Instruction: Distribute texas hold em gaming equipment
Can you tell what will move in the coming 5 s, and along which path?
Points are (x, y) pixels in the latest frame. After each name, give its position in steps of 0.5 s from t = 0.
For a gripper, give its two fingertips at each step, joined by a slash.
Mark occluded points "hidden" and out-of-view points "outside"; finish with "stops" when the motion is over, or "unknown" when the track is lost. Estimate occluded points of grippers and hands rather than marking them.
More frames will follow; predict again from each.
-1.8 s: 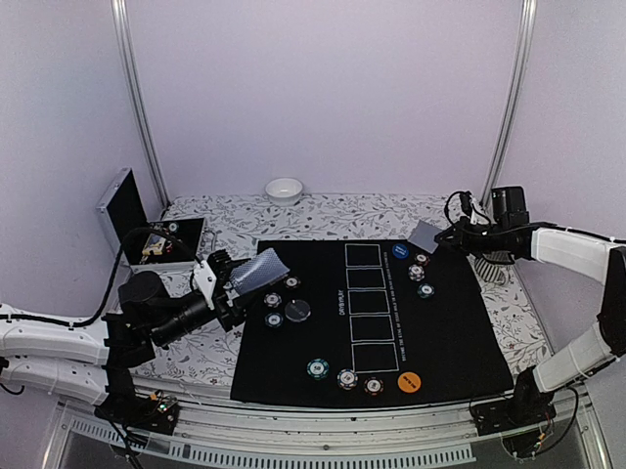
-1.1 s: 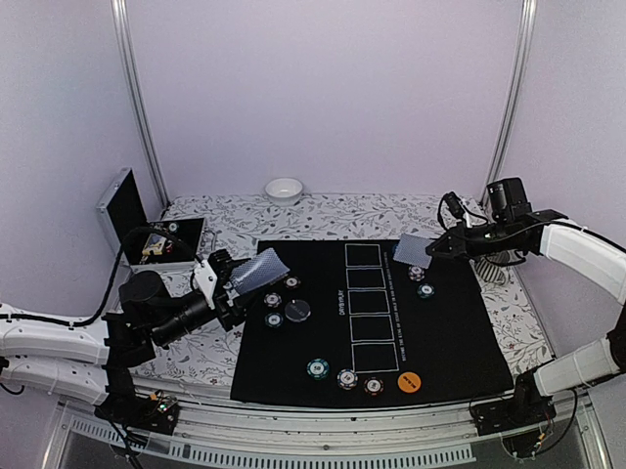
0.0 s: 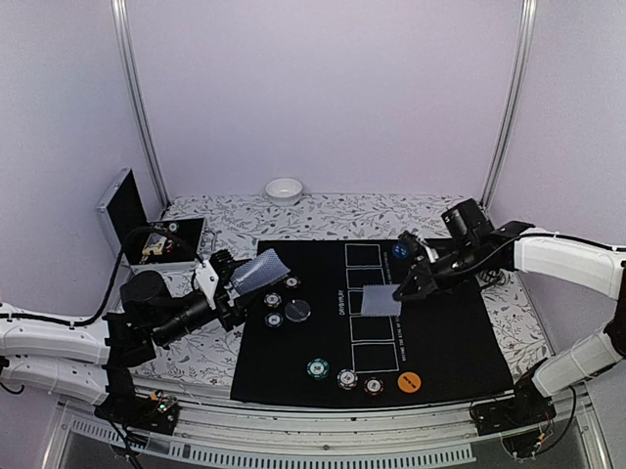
deck of blue-backed cards: (259, 272) (260, 272) (261, 272) (267, 278) (282, 290) (290, 293) (288, 289) (286, 283) (284, 280) (280, 279) (275, 281)
blue-backed playing card: (381, 300) (406, 350) (417, 356) (423, 357) stops
blue-backed playing card: hidden hidden hidden hidden hidden (295, 291) (301, 284) (315, 272) (367, 253) (444, 243) (446, 262)
left gripper: (251, 261)/(262, 291) (252, 260)/(263, 291) (253, 259)/(264, 291) (261, 264)/(271, 297) (276, 274)/(286, 308) (283, 276)/(294, 311) (281, 271)/(292, 308) (277, 266)/(288, 304) (275, 264)/(288, 300) (271, 264)/(284, 298) (267, 265)/(279, 301)
right gripper: (393, 295)/(394, 299) (414, 342)/(416, 346) (431, 336)/(435, 347) (413, 298)/(417, 309) (342, 264)/(347, 272) (299, 275)/(303, 282) (305, 277)/(307, 282) (320, 265)/(322, 270) (373, 242)/(375, 247) (449, 238)/(450, 242) (442, 252)/(443, 256)

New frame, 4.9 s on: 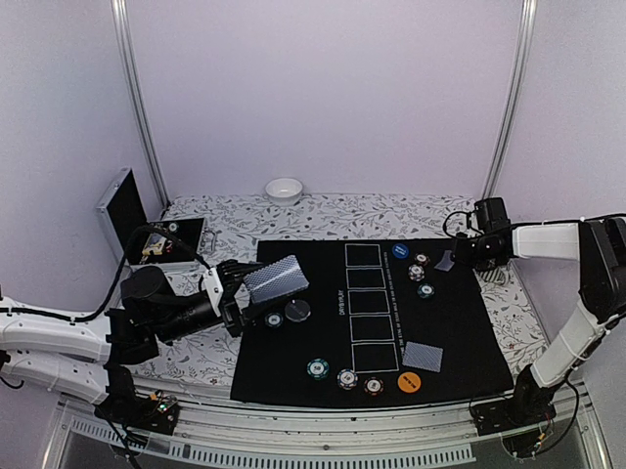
deck of blue-backed cards: (275, 280) (278, 284) (281, 288) (283, 290) (283, 290) (281, 287) (248, 269) (216, 255) (204, 255) stops
blue-backed playing card: (446, 261) (447, 269) (448, 275) (448, 275) (448, 275) (448, 275) (448, 275) (448, 275) hidden hidden hidden
blue-backed playing card: hidden hidden hidden (285, 289) (290, 285) (298, 279) (299, 238) (284, 220) (246, 263) (255, 269) (254, 271)
left gripper: (266, 265)/(279, 300) (269, 268)/(282, 304) (273, 271)/(285, 308) (275, 274)/(287, 310) (275, 273)/(286, 309) (271, 269)/(285, 305) (236, 254)/(258, 282) (202, 241)/(231, 264) (187, 241)/(217, 266) stops
right gripper: (451, 255)/(452, 259) (400, 238)/(404, 244) (341, 240)/(348, 248) (298, 275)/(302, 282) (294, 279)/(297, 285) (303, 271)/(305, 276) (305, 231)/(307, 235) (291, 216)/(292, 219) (252, 259)/(253, 263) (260, 263)/(262, 268) (261, 249)/(267, 258)

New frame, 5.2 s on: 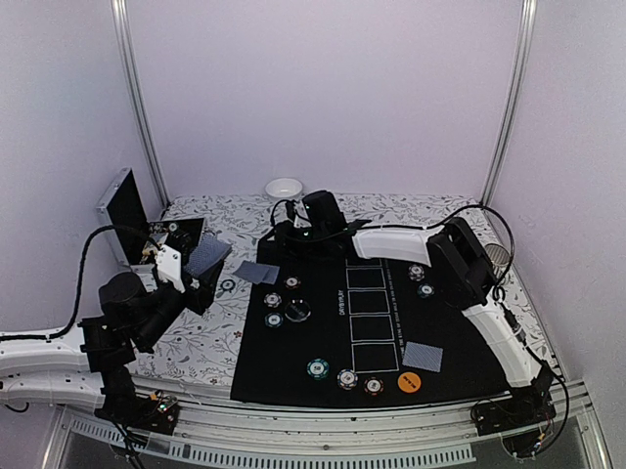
deck of blue-backed cards: (206, 256) (224, 263) (245, 272) (267, 280) (286, 288) (285, 284) (282, 284) (278, 287) (275, 288) (272, 288) (288, 298)
blue-backed playing card: hidden hidden hidden hidden (304, 282) (315, 272) (371, 222) (417, 323) (420, 343) (418, 350) (418, 351)
left gripper: (190, 242)/(220, 266) (210, 253)/(237, 275) (233, 258)/(255, 287) (257, 264)/(274, 298) (277, 268)/(290, 308) (275, 266)/(289, 304) (271, 267)/(286, 305) (268, 270)/(283, 307) (266, 272)/(279, 309) (264, 272)/(277, 309) (281, 280)/(291, 319)
right gripper: (260, 240)/(268, 252) (277, 190)/(280, 196) (287, 220)/(289, 225) (296, 250)/(299, 255) (306, 276)/(309, 281) (320, 262)/(323, 266) (378, 212)/(380, 217) (421, 313)/(422, 317) (424, 333)/(425, 338) (437, 291)/(444, 306) (365, 285)/(371, 296)

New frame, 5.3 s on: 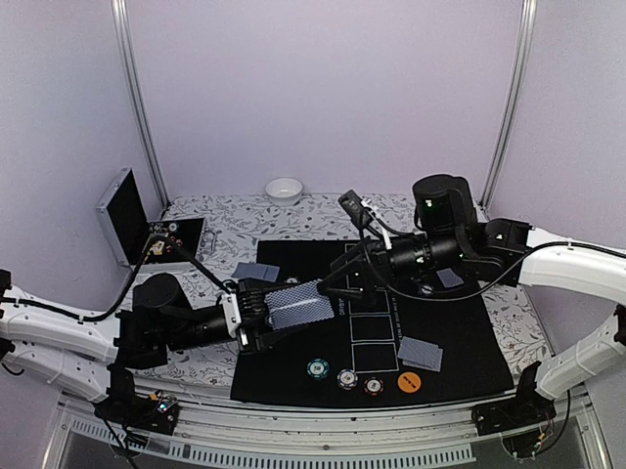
deck of blue-backed cards: (298, 305) (298, 304) (298, 301) (298, 299) (296, 298) (295, 296) (290, 294) (284, 292) (281, 291) (282, 293) (289, 300)
blue-backed playing card: (300, 304) (307, 300) (316, 295) (340, 284) (387, 261) (434, 239) (447, 246) (448, 262) (448, 272) stops
left gripper: (292, 285)/(300, 326) (291, 284)/(300, 325) (289, 282)/(300, 323) (287, 280)/(299, 321) (286, 279)/(298, 319) (284, 279)/(297, 318) (280, 277)/(293, 316) (275, 275)/(289, 313) (272, 275)/(287, 312) (273, 275)/(287, 313) (281, 282)/(294, 321)
right gripper: (317, 284)/(322, 292) (317, 291)/(320, 297) (327, 286)/(329, 292) (350, 276)/(352, 281) (396, 257)/(398, 261) (443, 237)/(445, 241) (454, 245)/(456, 249) (454, 261)/(456, 265) (459, 254)/(461, 261) (461, 219)/(468, 235) (352, 253)/(345, 277)

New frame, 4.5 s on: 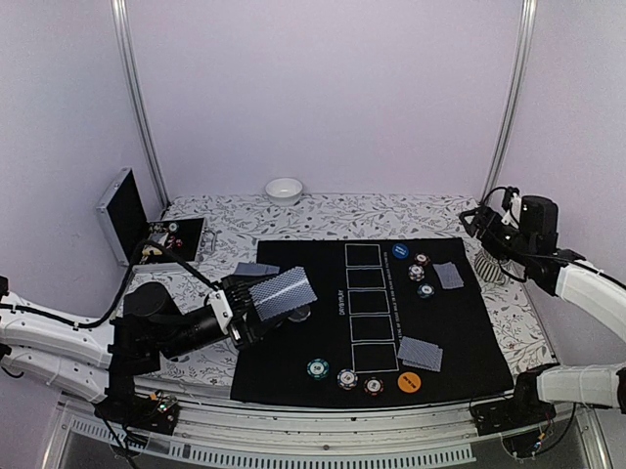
deck of blue-backed cards: (282, 293) (290, 300) (291, 302) (291, 301) (285, 300) (278, 298) (270, 296) (264, 297) (261, 299) (260, 301) (255, 301)
two of diamonds card: hidden (292, 301) (293, 301) (300, 294) (321, 296) (346, 301) (371, 306) (372, 336) (369, 360) (375, 363) (370, 357)
left gripper: (273, 276)/(288, 314) (282, 282)/(295, 322) (284, 283)/(296, 323) (283, 282)/(296, 322) (277, 281)/(290, 320) (270, 281)/(283, 319) (262, 280)/(276, 317) (256, 281)/(270, 318) (252, 283)/(267, 320) (251, 284)/(266, 321) (246, 285)/(261, 321)
right gripper: (460, 215)/(468, 233) (343, 256)/(335, 280) (305, 291)/(305, 302) (308, 290)/(311, 295) (330, 291)/(332, 296) (355, 296)/(357, 300) (381, 301)/(382, 305) (383, 329)/(384, 334) (382, 354)/(383, 358) (387, 361)/(387, 365) (380, 354)/(381, 358)

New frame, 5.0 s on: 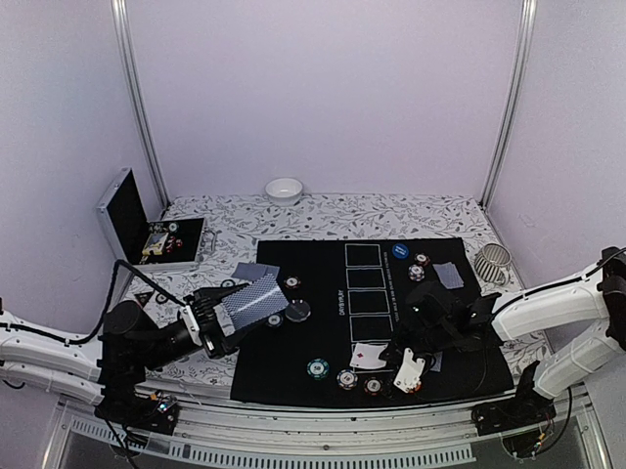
deck of blue-backed cards: (254, 301) (254, 300) (254, 300) (282, 297) (292, 296) (297, 295) (295, 294) (292, 296) (278, 298) (261, 298) (255, 300)
red-suit playing card: hidden hidden hidden hidden hidden (307, 290) (310, 285) (317, 276) (339, 257) (350, 274) (355, 314)
left gripper: (246, 285)/(260, 321) (246, 283)/(260, 320) (246, 283)/(260, 320) (274, 279)/(286, 319) (282, 278)/(294, 319) (286, 276)/(298, 317) (284, 275)/(297, 315) (282, 277)/(295, 316) (269, 281)/(282, 318) (253, 282)/(267, 319) (247, 284)/(261, 321)
right gripper: (379, 354)/(380, 358) (378, 348)/(380, 354) (382, 315)/(394, 331) (367, 185)/(351, 223) (329, 250)/(325, 268) (311, 284)/(313, 290) (318, 278)/(320, 283) (331, 264)/(332, 269) (351, 247)/(353, 251) (358, 268)/(359, 272) (361, 310)/(363, 314)

